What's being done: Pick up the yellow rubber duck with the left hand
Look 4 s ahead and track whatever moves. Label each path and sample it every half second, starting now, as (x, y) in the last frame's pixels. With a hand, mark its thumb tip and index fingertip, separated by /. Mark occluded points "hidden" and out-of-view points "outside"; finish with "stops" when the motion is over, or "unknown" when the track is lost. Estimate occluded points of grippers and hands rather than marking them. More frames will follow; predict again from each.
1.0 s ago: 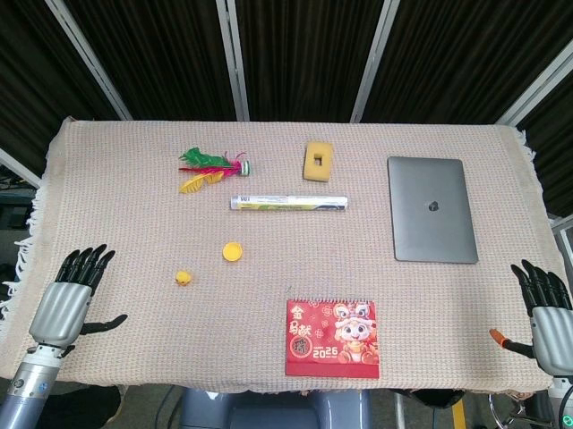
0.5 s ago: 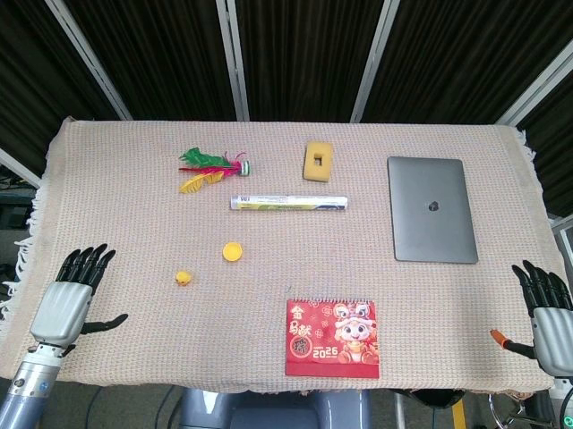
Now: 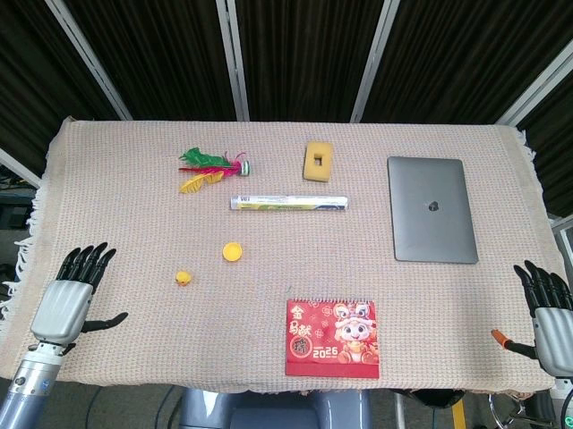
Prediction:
yellow rubber duck: (184, 278) (184, 278) (184, 278) (184, 278) (183, 275) (189, 269) (209, 251) (233, 249) (232, 249)
left robot hand: (127, 314)/(116, 249) (146, 293)/(141, 242) (164, 286)/(163, 246) (182, 287)/(180, 256) (187, 283)/(184, 264) (195, 277)/(190, 261) (215, 259)/(210, 242) (237, 256)/(236, 237) (234, 255)/(238, 226)

